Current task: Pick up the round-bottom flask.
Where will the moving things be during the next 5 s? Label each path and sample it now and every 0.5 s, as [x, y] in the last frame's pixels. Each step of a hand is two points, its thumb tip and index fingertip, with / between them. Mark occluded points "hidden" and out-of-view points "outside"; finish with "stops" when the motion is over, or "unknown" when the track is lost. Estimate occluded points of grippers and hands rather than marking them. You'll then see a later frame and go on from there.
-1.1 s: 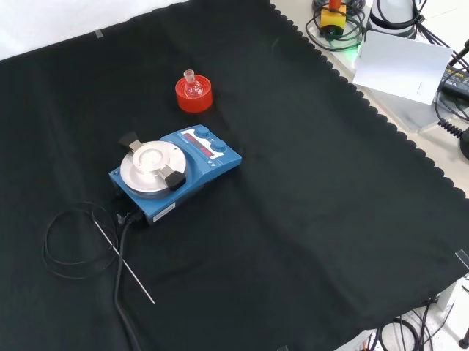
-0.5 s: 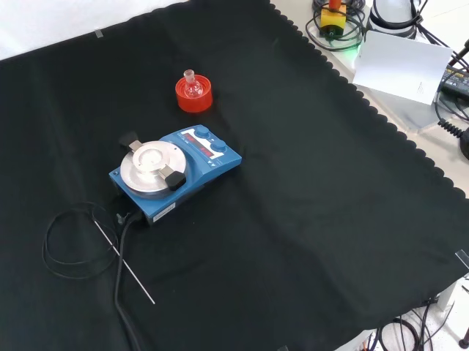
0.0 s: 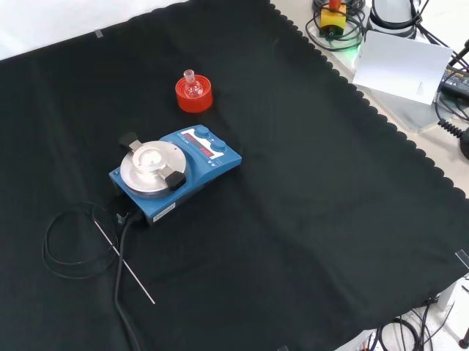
white five-fingered robot hand: outside outside outside [201, 18]/[171, 9] [202, 34]/[172, 26] [202, 50]/[172, 44] [202, 64]/[172, 59] [199, 68]/[170, 64] [197, 72]/[168, 69] [197, 76]/[167, 72] [197, 79]/[168, 76]

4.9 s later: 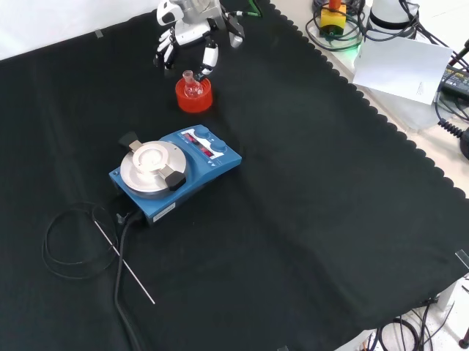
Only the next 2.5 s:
glass round-bottom flask: [192, 86] [192, 86] [192, 87] [191, 85] [186, 72] [182, 62]
white five-fingered robot hand: [197, 78]/[167, 75] [197, 82]/[173, 78] [197, 82]/[177, 78] [196, 79]/[179, 75] [194, 66]/[175, 62] [191, 56]/[172, 52]

